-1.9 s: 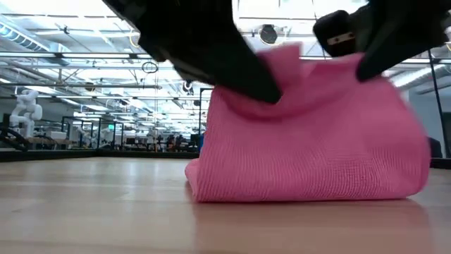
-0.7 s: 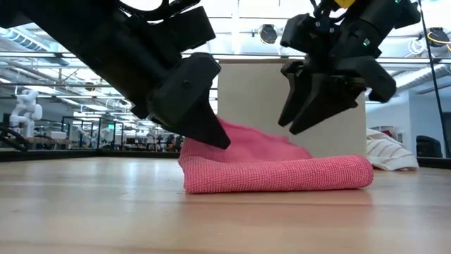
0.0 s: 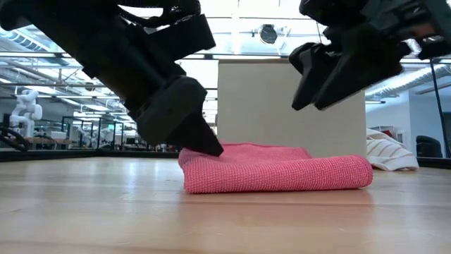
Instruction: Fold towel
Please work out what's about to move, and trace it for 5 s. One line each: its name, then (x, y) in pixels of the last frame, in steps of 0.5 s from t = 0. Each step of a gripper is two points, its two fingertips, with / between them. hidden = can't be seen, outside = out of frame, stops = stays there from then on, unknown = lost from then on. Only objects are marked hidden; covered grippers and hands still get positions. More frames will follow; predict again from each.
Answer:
pink towel: (273, 169) (262, 169) (236, 168) (220, 167) (220, 167) (206, 164) (193, 162) (182, 159) stops
robot's left gripper: (208, 137)/(220, 151) (210, 90)/(212, 103) (148, 33)/(116, 14) (208, 126)/(199, 137) (236, 170)/(228, 176) (185, 190)/(173, 200) (188, 154)/(181, 161) (167, 84)/(155, 81) outside outside outside
robot's right gripper: (318, 107)/(298, 108) (308, 181)/(285, 172) (226, 134)/(221, 130) (301, 96)/(279, 100) (407, 79)/(361, 91) outside/(395, 94) outside/(407, 90) outside/(403, 87) outside/(400, 84) outside/(408, 82) outside/(408, 79)

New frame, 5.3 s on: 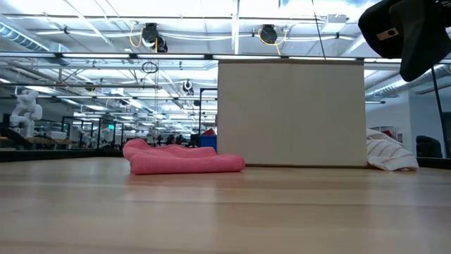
turquoise towel: hidden hidden (173, 158) (175, 158) (178, 157) (253, 125) (296, 89) (289, 60) (298, 69) (269, 74) (270, 81)
robot's left gripper: outside (129, 178)/(86, 195) (247, 142)/(244, 144) (256, 130)/(250, 131) (258, 128)/(252, 129) (279, 27)/(280, 14) outside outside outside (275, 30)/(287, 14) (289, 27)/(300, 10)
robot's right gripper: outside/(409, 77) outside/(409, 76) (419, 68)/(372, 72) (356, 146)/(330, 135) (326, 143)/(325, 142) (305, 19)/(305, 19) outside outside outside outside outside

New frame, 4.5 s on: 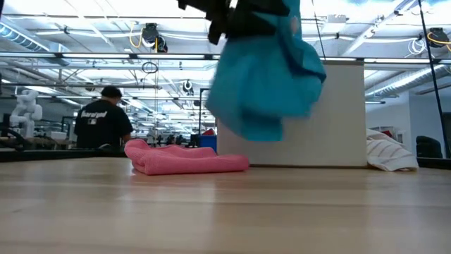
turquoise towel: (269, 74) (270, 81) (271, 89) (278, 95) (282, 93) (282, 93) (281, 93) (281, 91) (261, 83) (230, 83) (280, 119)
robot's left gripper: (275, 30)/(287, 14) (289, 27)/(300, 10) (286, 34)/(297, 16) (277, 36)/(288, 15) (250, 46)/(265, 39) (251, 80)/(267, 79) (262, 69)/(273, 67) (264, 71)/(266, 71) outside outside (215, 9)/(215, 9)
robot's right gripper: outside outside outside outside outside outside outside outside outside outside (346, 2)/(346, 2)

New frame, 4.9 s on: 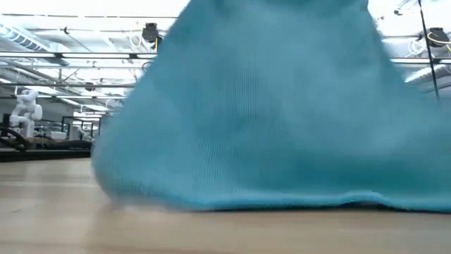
turquoise towel: (278, 116) (288, 128) (296, 138) (297, 138) (299, 138) (302, 149) (311, 166) (313, 171) (311, 174) (303, 169) (298, 159)
robot's left gripper: outside (215, 64)/(215, 64) (208, 75)/(208, 75) (201, 120)/(201, 120) (208, 85)/(208, 85) (161, 113)/(161, 113) (169, 153)/(161, 156) (196, 144)/(160, 154) (199, 181)/(160, 197) (305, 76)/(292, 77) (379, 72)/(400, 66)
robot's right gripper: outside (356, 72)/(356, 72) (395, 108)/(395, 108) (445, 113)/(445, 113) outside outside outside outside outside outside (394, 146)/(394, 146)

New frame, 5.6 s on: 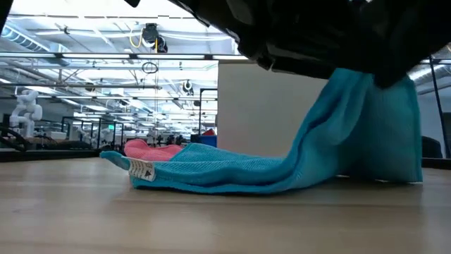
turquoise towel: (296, 148) (296, 141) (296, 141) (295, 141) (304, 134) (323, 119) (317, 111) (290, 122) (262, 138) (244, 155) (244, 171)
robot's left gripper: (365, 80)/(393, 73) (360, 82)/(366, 82) (353, 93)/(353, 93) (353, 94)/(353, 94) (359, 88)/(359, 88) (429, 23)/(429, 22) outside (289, 3)/(289, 3) (217, 78)/(217, 78) (202, 102)/(213, 99) (178, 125)/(193, 124)
robot's right gripper: (372, 84)/(372, 84) (363, 68)/(362, 68) outside/(407, 113) (442, 187)/(404, 167) (405, 177)/(404, 176) outside outside (419, 60)/(419, 60) (350, 72)/(350, 72) (320, 127)/(318, 127) (306, 127)/(292, 128)

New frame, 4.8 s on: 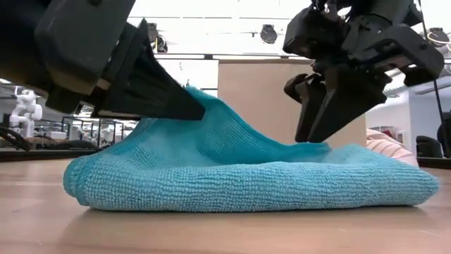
turquoise towel: (243, 169) (245, 173) (248, 176) (250, 179) (250, 179) (246, 180) (235, 164) (222, 136) (208, 108) (196, 104) (185, 106)
robot's left gripper: (189, 114)/(203, 113) (171, 130)/(185, 130) (169, 131)/(182, 133) (161, 95)/(173, 97) (201, 92)/(200, 94) (211, 142)/(185, 160) (196, 189)/(188, 202) (212, 112)/(211, 113) (209, 57)/(208, 58) (184, 65)/(183, 66) (174, 71)/(174, 72)
robot's right gripper: (312, 142)/(300, 142) (329, 117)/(306, 120) (319, 154)/(293, 151) (310, 141)/(287, 140) (399, 135)/(346, 135) (391, 178)/(323, 163) (345, 188)/(339, 186) (320, 156)/(320, 156) (250, 102)/(250, 102) (215, 76)/(215, 76) (213, 91)/(213, 91)

